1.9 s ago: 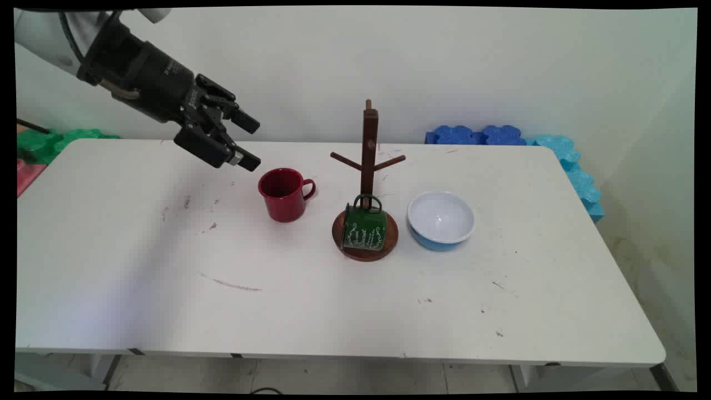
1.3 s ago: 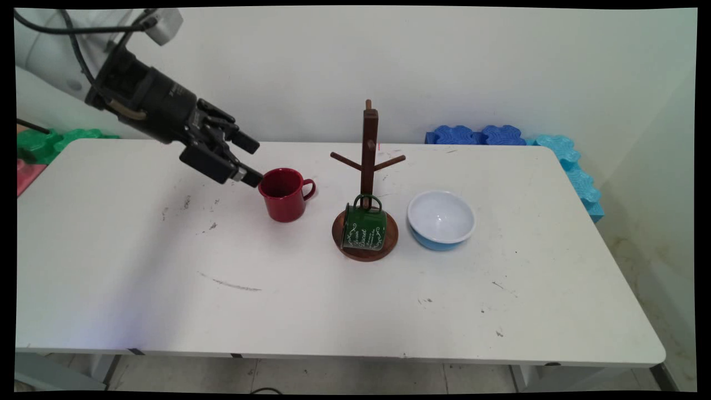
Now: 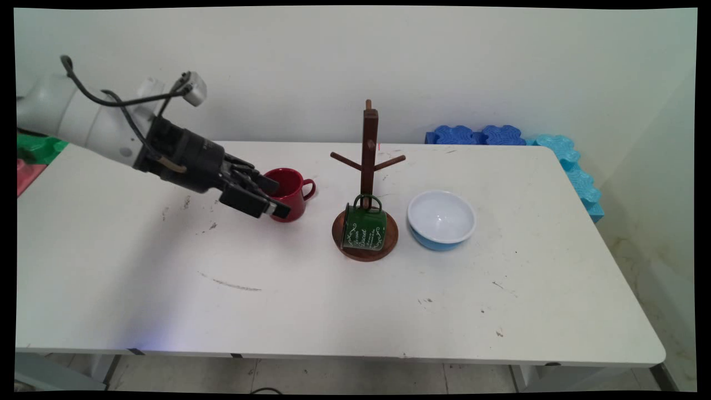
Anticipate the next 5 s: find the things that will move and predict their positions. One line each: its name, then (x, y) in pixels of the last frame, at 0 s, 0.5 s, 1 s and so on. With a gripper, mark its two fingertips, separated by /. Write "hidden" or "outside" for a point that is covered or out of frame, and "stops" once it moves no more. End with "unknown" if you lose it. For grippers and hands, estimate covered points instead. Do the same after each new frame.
robot gripper: (289, 212)/(278, 188) (314, 223)/(302, 201) (335, 234)/(321, 213) (353, 246)/(338, 224) (364, 254)/(350, 230) (373, 254)/(359, 231) (381, 250)/(368, 228) (379, 244)/(372, 235) stops

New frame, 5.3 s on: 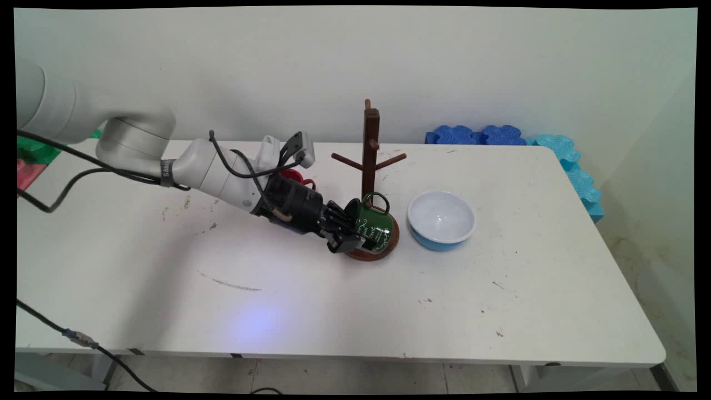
green patterned mug: (370, 224) (369, 227) (368, 231) (353, 235) (329, 229) (307, 224) (290, 222) (275, 222) (270, 226) stops
robot gripper: (373, 246)/(369, 239) (370, 251)/(366, 244) (366, 257)/(362, 249) (349, 261)/(347, 254) (324, 254)/(322, 247) (301, 248)/(300, 242) (284, 247)/(283, 240) (268, 246)/(268, 240) (264, 248)/(264, 243) stops

